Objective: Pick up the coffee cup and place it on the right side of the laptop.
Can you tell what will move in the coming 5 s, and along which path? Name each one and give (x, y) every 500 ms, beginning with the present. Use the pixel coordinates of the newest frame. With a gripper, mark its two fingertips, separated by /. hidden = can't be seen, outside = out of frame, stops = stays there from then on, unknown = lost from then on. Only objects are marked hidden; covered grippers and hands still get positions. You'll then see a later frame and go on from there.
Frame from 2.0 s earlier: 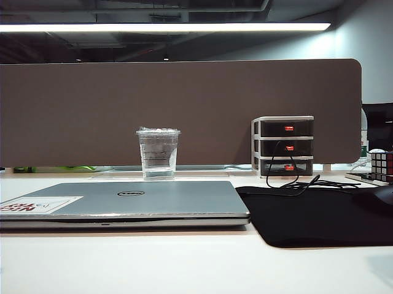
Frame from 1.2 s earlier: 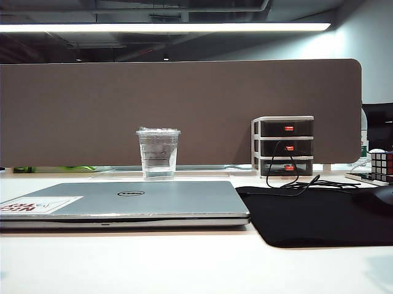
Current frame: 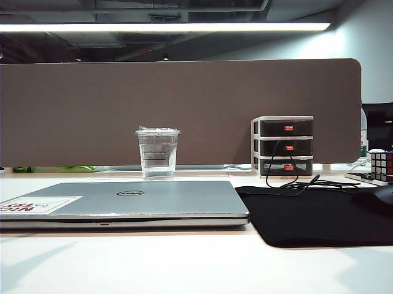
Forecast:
robot's left gripper: outside outside (37, 47)/(71, 27) (59, 65)/(92, 50) (76, 100)/(105, 100) (110, 120)/(133, 121) (115, 135)/(128, 134) (125, 147)/(134, 145) (136, 163)/(146, 164) (151, 159)/(160, 160) (160, 155)/(170, 158)

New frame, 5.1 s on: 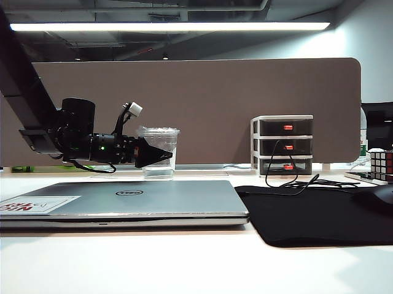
clear plastic lidded cup: (158, 153) (158, 153) (158, 152) (159, 148) (171, 137) (217, 117) (261, 127) (284, 135) (300, 161) (301, 164) (298, 164)
robot's left gripper: (162, 153)/(172, 156) (164, 154)/(175, 157) (166, 152)/(178, 156) (169, 150)/(178, 153) (177, 137)/(183, 137) (230, 115)/(235, 112) (278, 127)/(284, 122) (299, 130)/(313, 128) (314, 156)/(336, 160) (312, 160)/(339, 165) (297, 162)/(314, 165)

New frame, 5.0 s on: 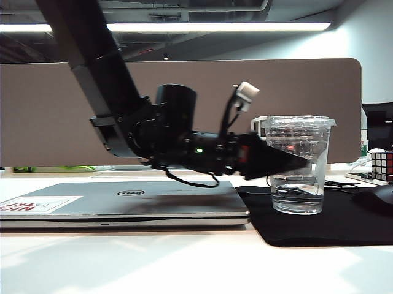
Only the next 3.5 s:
robot's left gripper: (296, 162)/(312, 165) (246, 152)/(245, 149) (201, 111)/(201, 110) (137, 75)/(138, 75) (33, 46)/(35, 45) outside outside outside

